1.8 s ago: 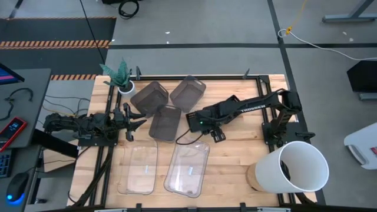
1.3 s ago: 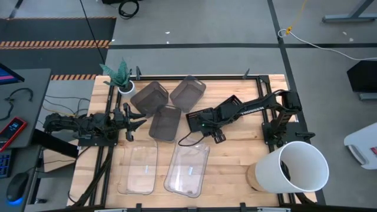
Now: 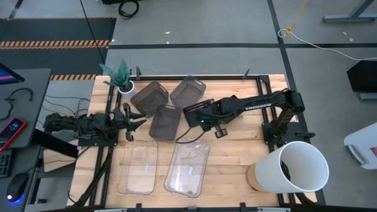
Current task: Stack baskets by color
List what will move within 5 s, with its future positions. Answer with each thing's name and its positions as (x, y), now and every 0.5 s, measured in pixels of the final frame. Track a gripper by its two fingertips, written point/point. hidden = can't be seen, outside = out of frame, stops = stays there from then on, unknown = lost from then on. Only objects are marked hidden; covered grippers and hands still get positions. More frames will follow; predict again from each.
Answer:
black mesh basket: (201, 114) (218, 110) (231, 107) (230, 110) stops
robot's left gripper: (146, 116)/(147, 120) (146, 116)/(147, 120) (146, 116)/(147, 120) (146, 116)/(147, 120) (146, 116)/(147, 120) (145, 115)/(146, 119) (146, 115)/(146, 119) (145, 117)/(145, 121) (144, 123)/(143, 127) (145, 146)/(143, 149) (146, 157)/(145, 162)
robot's right gripper: (211, 120)/(210, 120) (240, 110)/(240, 110) (241, 113)/(241, 112) (239, 118)/(237, 114) (234, 117)/(233, 111) (234, 120)/(233, 111) (224, 121)/(227, 112) (207, 121)/(209, 112) (215, 116)/(215, 107) stops

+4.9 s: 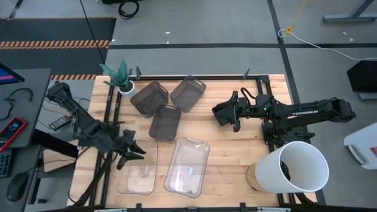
clear plastic basket: (138, 167) (138, 167) (138, 167) (138, 167) (138, 167) (138, 168) (135, 158) (131, 157) (127, 159) stops
robot's left gripper: (146, 154)/(144, 158) (145, 171)/(145, 176) (137, 194)/(136, 199) (135, 200)/(135, 206) (137, 190)/(137, 196) (138, 183)/(138, 196) (133, 184)/(133, 193) (132, 183)/(131, 188) (128, 187)/(128, 187) stops

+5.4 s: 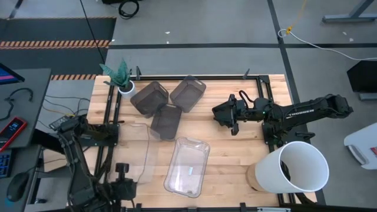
clear plastic basket: (133, 154) (159, 157) (185, 161) (187, 161) (184, 160) (183, 160) (182, 161) (182, 161) (178, 158) (176, 157) (174, 157)
clear plastic basket: (187, 167) (187, 167) (187, 167) (185, 166) (182, 165) (181, 165) (181, 165) (181, 165) (176, 163) (173, 162) (171, 162)
robot's left gripper: (136, 184)/(136, 184) (161, 181)/(161, 181) (178, 192)/(178, 192) (176, 190)/(176, 190) (174, 191)/(173, 195) (170, 184)/(165, 196) (169, 184)/(165, 194) (169, 184)/(167, 190) (162, 184)/(162, 184) (157, 185)/(157, 185) (155, 186)/(155, 186)

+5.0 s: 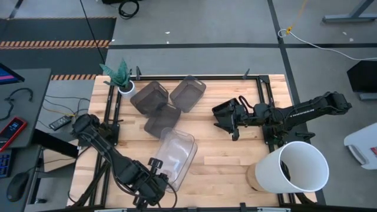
clear plastic basket: (174, 157) (172, 158) (170, 158) (167, 159) stops
robot's left gripper: (155, 186)/(155, 186) (156, 186)/(156, 186) (154, 187)/(154, 187) (158, 183)/(156, 189) (162, 182)/(159, 191) (162, 181)/(158, 191) (160, 174)/(156, 185) (154, 159)/(153, 167) (148, 143)/(148, 149) (144, 138)/(144, 143) (144, 131)/(145, 134)
robot's right gripper: (214, 124)/(213, 115) (214, 124)/(213, 115) (214, 124)/(213, 115) (214, 124)/(213, 115) (214, 125)/(213, 116) (214, 126)/(213, 116) (214, 126)/(213, 117) (214, 125)/(213, 117) (210, 126)/(210, 118) (213, 122)/(211, 112) (208, 109)/(209, 100)

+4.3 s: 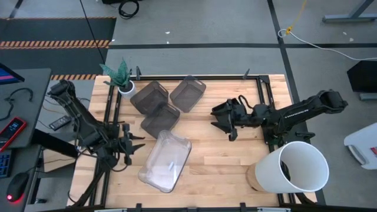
robot's left gripper: (146, 139)/(146, 144) (143, 133)/(143, 137) (144, 131)/(145, 134) (145, 129)/(145, 136) (146, 129)/(147, 134) (145, 125)/(145, 131) (143, 124)/(143, 131) (141, 126)/(140, 132) (148, 126)/(145, 131) (150, 128)/(147, 132) (149, 130)/(149, 130)
robot's right gripper: (211, 122)/(210, 113) (209, 112)/(209, 103) stops

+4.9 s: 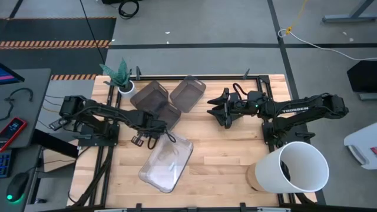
gray translucent basket: (162, 120) (157, 110) (152, 100) (147, 90) (145, 92) (146, 99) (147, 104) (146, 106) stops
gray translucent basket: (150, 99) (149, 98) (148, 97) (147, 97) (146, 98) (147, 104) (147, 107) stops
robot's left gripper: (150, 129)/(149, 131) (146, 128)/(146, 128) (142, 116)/(142, 117) (135, 103)/(135, 103) (129, 101)/(129, 101) (134, 110)/(134, 110) (138, 118)/(137, 118) (139, 114)/(137, 122) (163, 100)/(162, 108) (178, 101)/(177, 107) (182, 103)/(180, 109)

